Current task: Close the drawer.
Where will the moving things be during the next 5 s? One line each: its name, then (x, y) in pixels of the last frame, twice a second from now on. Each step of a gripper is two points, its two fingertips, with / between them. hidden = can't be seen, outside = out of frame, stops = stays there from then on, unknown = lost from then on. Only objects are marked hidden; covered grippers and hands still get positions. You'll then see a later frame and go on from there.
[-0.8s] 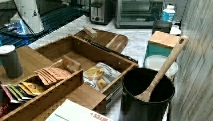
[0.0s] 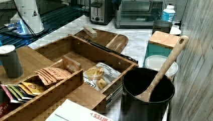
wooden drawer with black handle: (86, 65) (86, 65) (86, 65) (86, 65) (86, 65) (86, 65) (83, 67) (79, 69) (76, 70) (67, 77) (53, 86)
bag of potato chips: (100, 77) (100, 77) (100, 77) (100, 77) (100, 77) (100, 77) (97, 78) (94, 81) (90, 83) hidden hidden
black robot gripper: outside (119, 22)/(122, 23) (119, 34)/(122, 35) (119, 47)/(122, 47) (117, 49)/(119, 50) (115, 51)/(117, 52) (111, 53)/(113, 54) (106, 55)/(109, 56) (102, 57)/(104, 58) (92, 62)/(94, 63) (78, 69)/(81, 70)

